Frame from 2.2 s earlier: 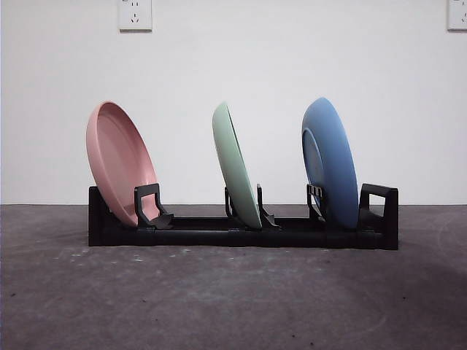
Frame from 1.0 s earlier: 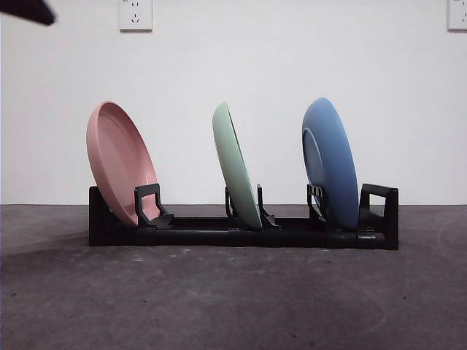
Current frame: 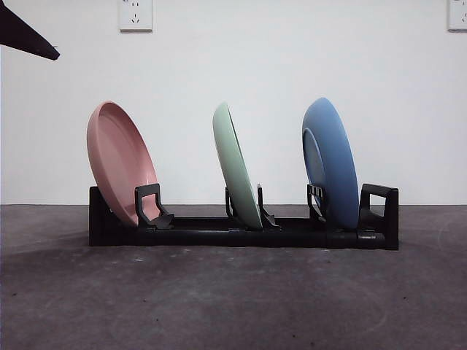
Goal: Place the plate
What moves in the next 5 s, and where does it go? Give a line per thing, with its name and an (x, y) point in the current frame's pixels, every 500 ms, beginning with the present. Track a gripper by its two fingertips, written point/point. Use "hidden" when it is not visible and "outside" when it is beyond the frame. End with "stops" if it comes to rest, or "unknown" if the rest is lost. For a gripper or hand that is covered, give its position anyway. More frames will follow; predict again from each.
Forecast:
blue plate: (331, 163) (331, 163) (331, 163) (331, 164) (331, 159) (343, 124) (383, 65) (403, 76) (344, 184) (278, 272) (260, 292)
right gripper: outside (342, 3)/(382, 68) (316, 56)/(351, 102) (305, 94)/(326, 116) (310, 99)/(320, 103) (324, 60)/(333, 61) (343, 4)/(353, 4) outside (279, 156)/(289, 147) (198, 243)/(221, 234) (167, 146)/(230, 153)

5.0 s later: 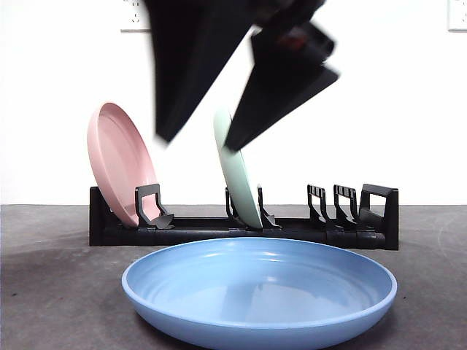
pink plate: (123, 164) (123, 164) (123, 164) (123, 164) (123, 164) (117, 163) (109, 117) (106, 30) hidden hidden (163, 110)
left gripper: outside (1, 70)/(68, 6) (30, 87)/(97, 71) (68, 87)/(127, 113) (75, 111)/(107, 127) (89, 108)/(97, 117) (81, 60)/(90, 72) outside outside outside (50, 92)/(77, 83)
right gripper: (166, 141)/(231, 149) (378, 0)/(411, 47) (412, 0)/(437, 30) (430, 0)/(449, 33) (422, 0)/(440, 28) (420, 0)/(439, 27) (420, 0)/(438, 27) (418, 0)/(436, 25) (417, 0)/(435, 24) stops

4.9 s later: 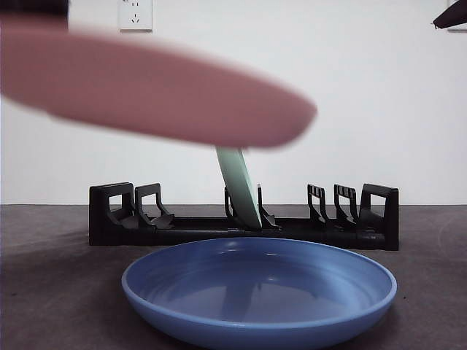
pink plate: (146, 85) (207, 173) (246, 237) (255, 266) (255, 276) stops
left gripper: (26, 62)/(55, 51) (110, 168)/(131, 162) (144, 217)/(166, 212) (140, 213)/(175, 197) (104, 163)/(176, 116) (46, 92)/(119, 20) outside outside outside outside outside
right gripper: (415, 0)/(433, 23) (414, 0)/(432, 23) (413, 0)/(431, 22) (413, 0)/(431, 22) (412, 0)/(431, 21) (360, 8)/(382, 32) (249, 26)/(281, 68) (207, 69)/(241, 108) (207, 96)/(236, 123) (208, 102)/(230, 119) (210, 108)/(224, 113)

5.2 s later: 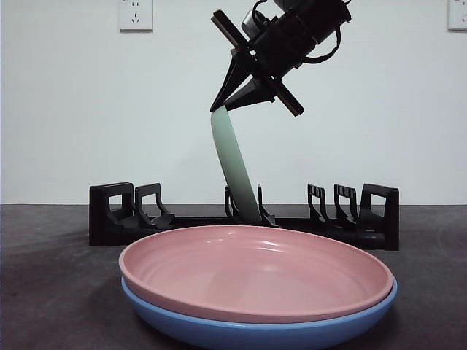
green plate: (235, 165) (240, 100) (285, 32) (332, 21) (313, 109) (278, 211) (264, 251) (258, 268) stops
right gripper: (211, 111)/(221, 110) (220, 41)/(230, 39) outside outside (209, 125)/(223, 117) (205, 207)/(215, 195) (163, 231)/(216, 204) (221, 141)/(292, 134) (345, 27)/(399, 36) outside outside

